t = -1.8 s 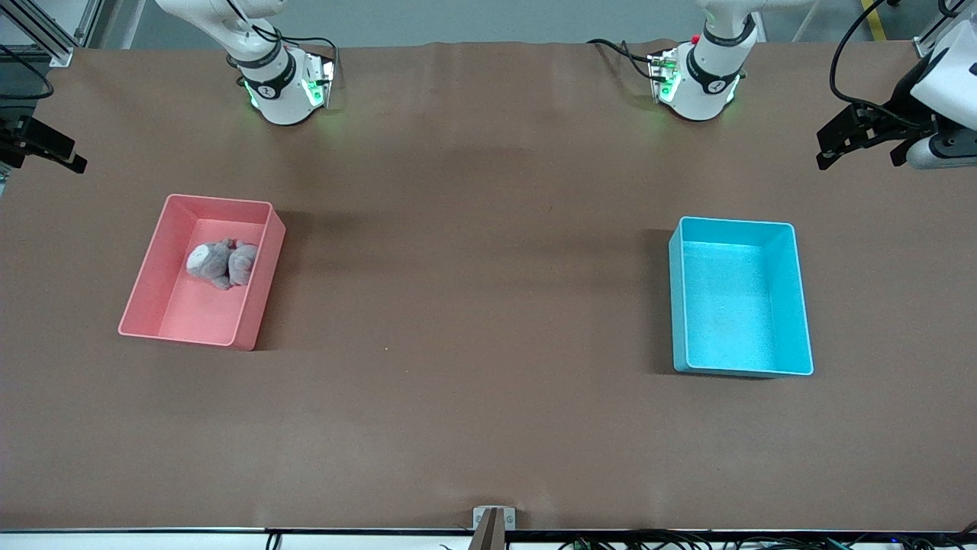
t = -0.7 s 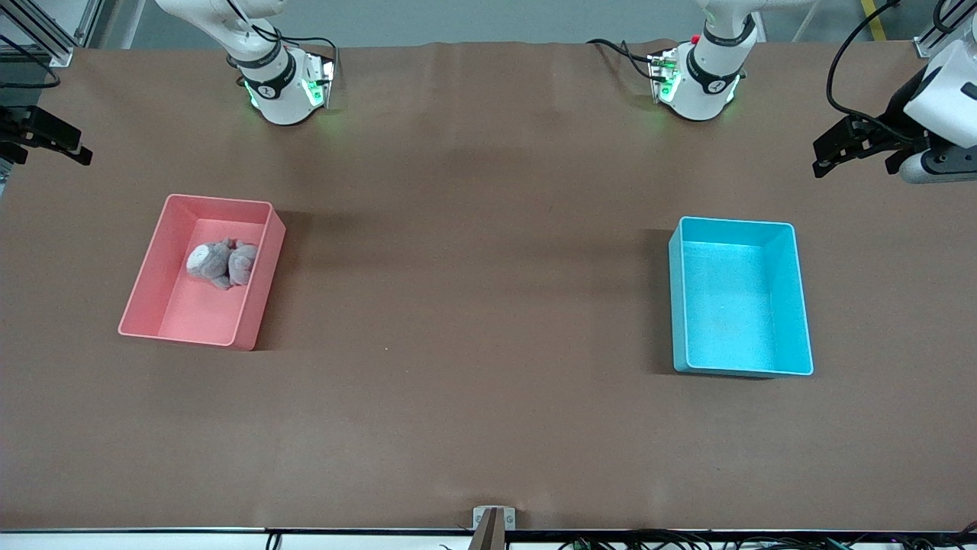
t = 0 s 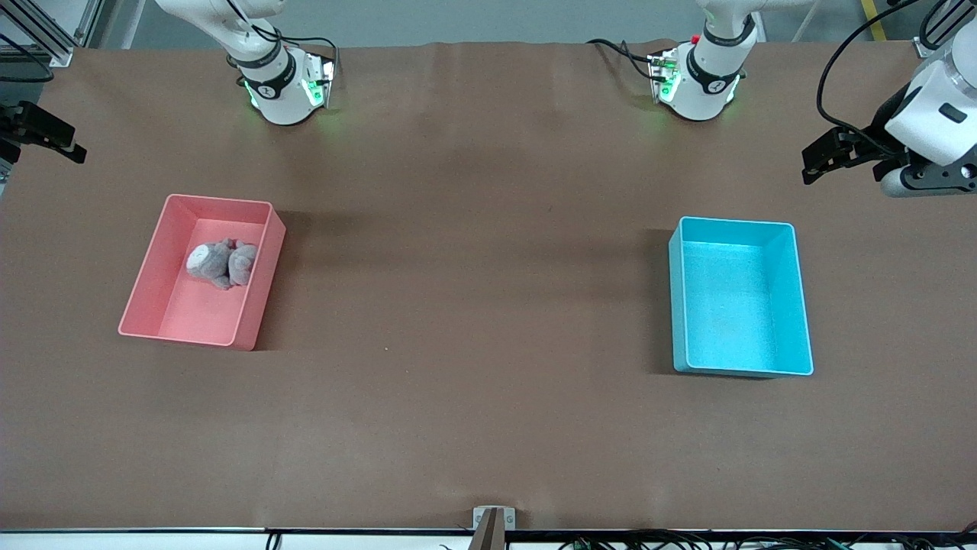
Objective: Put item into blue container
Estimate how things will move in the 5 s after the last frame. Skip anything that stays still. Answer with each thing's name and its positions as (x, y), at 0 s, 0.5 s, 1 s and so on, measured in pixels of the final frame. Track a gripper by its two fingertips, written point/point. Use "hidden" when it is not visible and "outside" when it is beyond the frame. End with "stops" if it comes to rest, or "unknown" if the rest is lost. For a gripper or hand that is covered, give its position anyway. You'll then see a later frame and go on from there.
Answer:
grey plush toy with white belly: (211, 263) (211, 263) (211, 263) (211, 263) (211, 263) (211, 263) (209, 264) (203, 265) (196, 256) (267, 252) (381, 259)
robot's left gripper: (807, 179)/(871, 176) (805, 181)/(869, 178) (800, 186)/(864, 183) (796, 188)/(859, 185) (792, 188)/(855, 186) (791, 188)/(854, 186) (792, 188)/(854, 185) (789, 188)/(851, 186) (788, 195)/(850, 192) (779, 213)/(840, 212) (770, 226)/(829, 225)
robot's right gripper: (22, 157)/(83, 158) (44, 181)/(101, 183) (76, 214)/(127, 219) (142, 231)/(183, 239) (171, 241)/(204, 255) (188, 243)/(218, 260) (197, 246)/(224, 261) (205, 254)/(216, 260) (172, 240)/(186, 249) (270, 232)/(282, 245) (403, 244)/(411, 257)

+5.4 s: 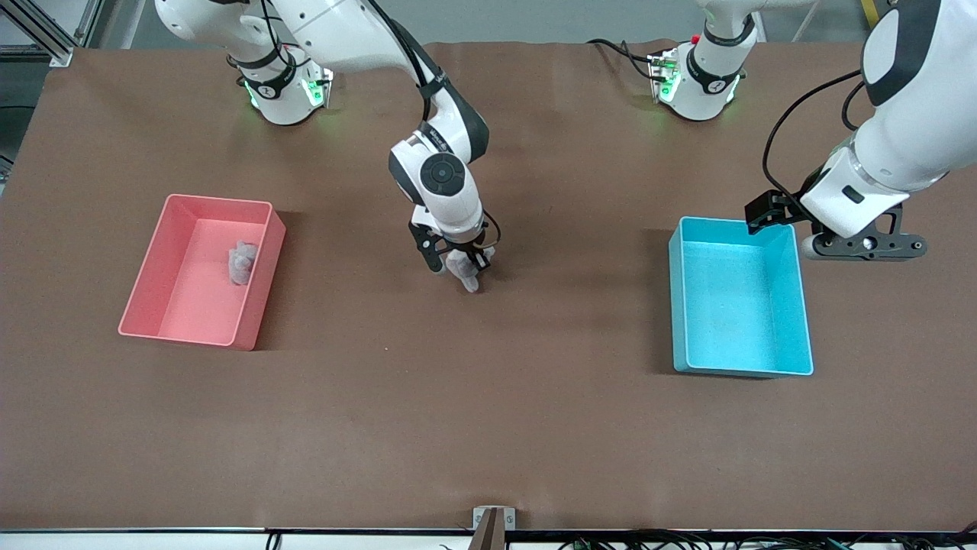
grey plush toy with white belly: (469, 267) (470, 277) (472, 275) (472, 275) (472, 275) (472, 275) (472, 278) (509, 299) (614, 317) (716, 305) (748, 300)
smaller grey plush toy: (243, 263) (243, 263) hidden hidden (243, 263) (243, 262) (243, 259) (243, 255) (242, 254) (232, 252) (225, 248)
robot's left gripper: (753, 230)/(811, 231) (717, 230)/(773, 228) (662, 236)/(712, 229) (558, 257)/(601, 247) (478, 283)/(515, 268) (460, 282)/(493, 266) (465, 279)/(479, 272) (498, 310)/(506, 307) (624, 326)/(632, 324) (729, 315)/(737, 314) (757, 310)/(767, 308)
robot's right gripper: (472, 252)/(478, 262) (464, 251)/(480, 280) (350, 259)/(379, 294) (208, 261)/(238, 291) (204, 252)/(230, 278) (215, 249)/(239, 274) (219, 247)/(243, 272) (225, 246)/(249, 271) (237, 254)/(248, 265) (236, 255)/(242, 260) (187, 249)/(194, 255)

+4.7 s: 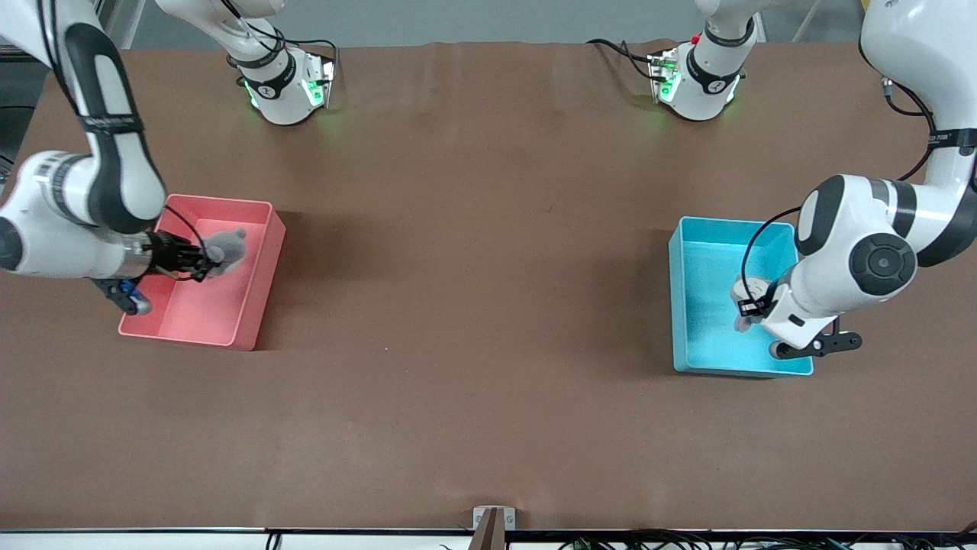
smaller grey plush toy: (224, 251) (226, 246) (355, 255) (451, 271) (476, 281) stops
robot's left gripper: (755, 312)/(763, 310) (747, 314)/(770, 310) (758, 324)/(805, 313) (711, 318)/(755, 303) (644, 306)/(685, 285) (598, 309)/(634, 285) (583, 307)/(617, 283) (596, 301)/(619, 286) (604, 295)/(619, 286) (606, 295)/(620, 286) (596, 289)/(610, 280)
robot's right gripper: (209, 254)/(215, 260) (218, 249)/(225, 255) (339, 258)/(344, 266) (450, 271)/(453, 278) (470, 275)/(474, 283) (439, 276)/(458, 307) (323, 288)/(362, 310) (172, 287)/(222, 293) (88, 264)/(143, 265) (45, 254)/(103, 256) (17, 252)/(79, 254)

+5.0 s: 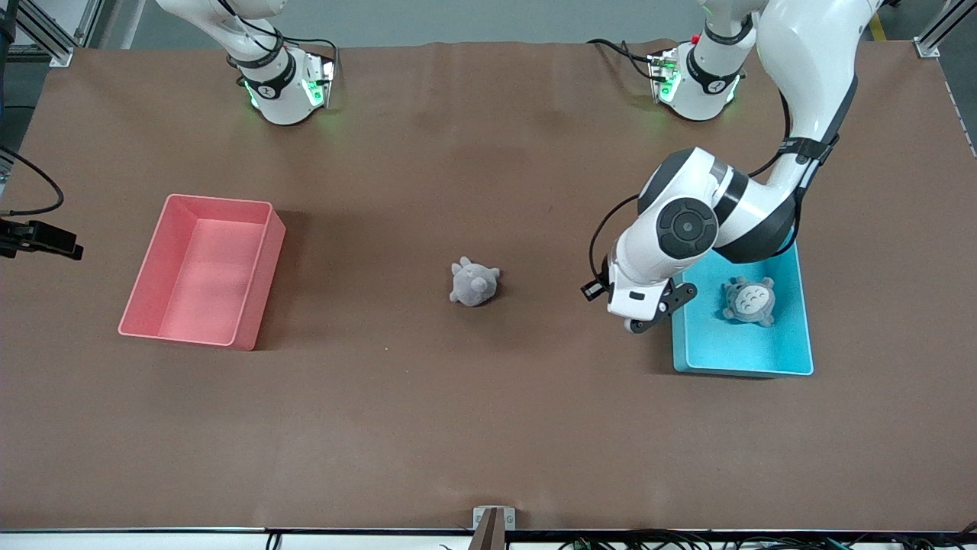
smaller grey plush toy: (475, 283) (475, 283) (475, 283) (475, 283) (475, 283) (536, 288) (623, 296) (710, 305) (710, 321) stops
robot's left gripper: (595, 289)/(609, 280) (527, 287)/(540, 276) (480, 293)/(496, 277) (471, 294)/(487, 277) (477, 290)/(483, 284) (501, 305)/(503, 302) (645, 306)/(649, 304) (746, 300)/(753, 296) (775, 307)/(816, 288) (836, 285)/(895, 269) (828, 236)/(898, 229)
robot's right gripper: (17, 252)/(78, 254) (37, 245)/(95, 246) (44, 240)/(102, 240) (36, 205)/(96, 203) (25, 184)/(86, 182) (27, 185)/(88, 182) (22, 173)/(84, 171) (25, 164)/(87, 161) outside/(65, 133) stops

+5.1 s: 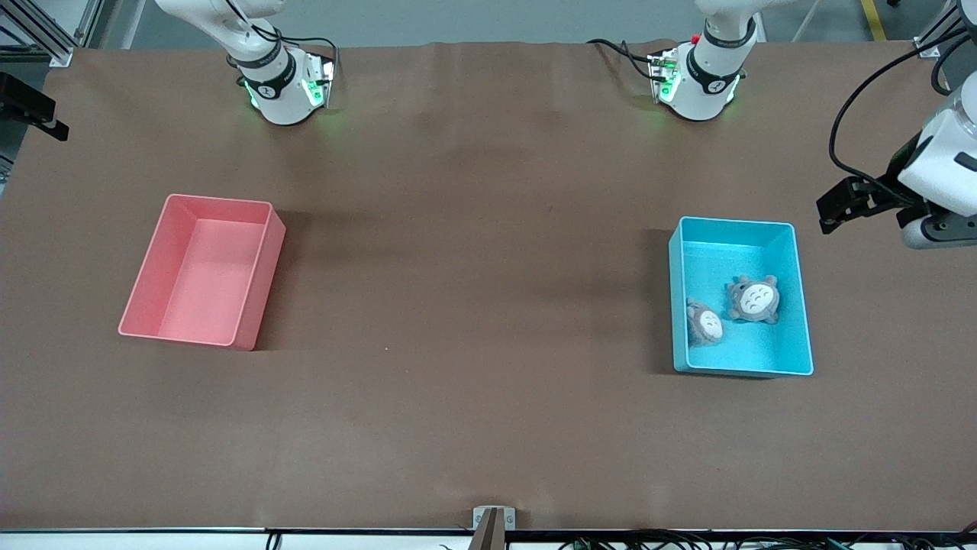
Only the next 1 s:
robot's left gripper: (825, 227)/(896, 222) (825, 194)/(892, 192) (816, 168)/(882, 165)

